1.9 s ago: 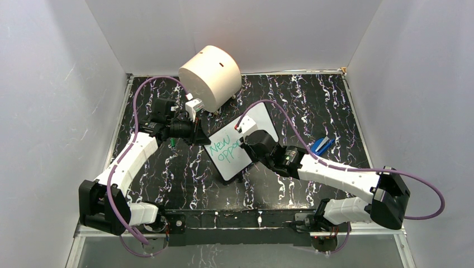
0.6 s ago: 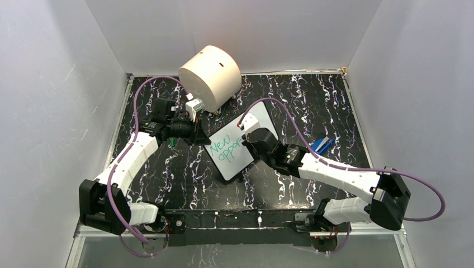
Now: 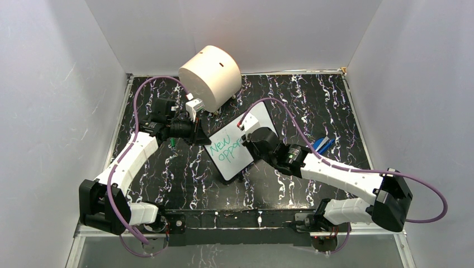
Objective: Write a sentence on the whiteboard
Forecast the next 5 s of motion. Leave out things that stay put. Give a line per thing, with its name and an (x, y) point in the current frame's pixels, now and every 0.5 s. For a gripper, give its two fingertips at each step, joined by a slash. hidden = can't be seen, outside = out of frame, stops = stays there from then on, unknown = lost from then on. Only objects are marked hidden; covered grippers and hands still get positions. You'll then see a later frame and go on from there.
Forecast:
robot's left gripper: (210, 141)/(211, 142) (210, 141)/(210, 142) (210, 141)/(210, 142) (210, 141)/(211, 142) (210, 141)/(211, 142) (210, 141)/(211, 142) (210, 141)/(211, 142) (210, 141)/(210, 142) (208, 140)/(209, 140) (205, 132)/(206, 133) (196, 123)/(207, 127)

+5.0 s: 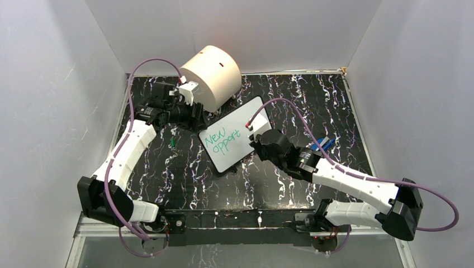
green marker pen: (253, 139) (254, 139) (254, 138) (252, 139) (250, 141) (247, 141) (244, 140) (241, 138) stops
robot's left gripper: (196, 122)/(207, 127) (215, 111)/(224, 115) (227, 115)/(229, 116) (227, 120)/(227, 120) stops
robot's right gripper: (255, 143)/(257, 142) (256, 143)/(258, 141) (256, 142)/(259, 140) (255, 143)/(258, 141) (253, 145)/(256, 143) (252, 146)/(254, 144) (248, 142)/(251, 141) stops

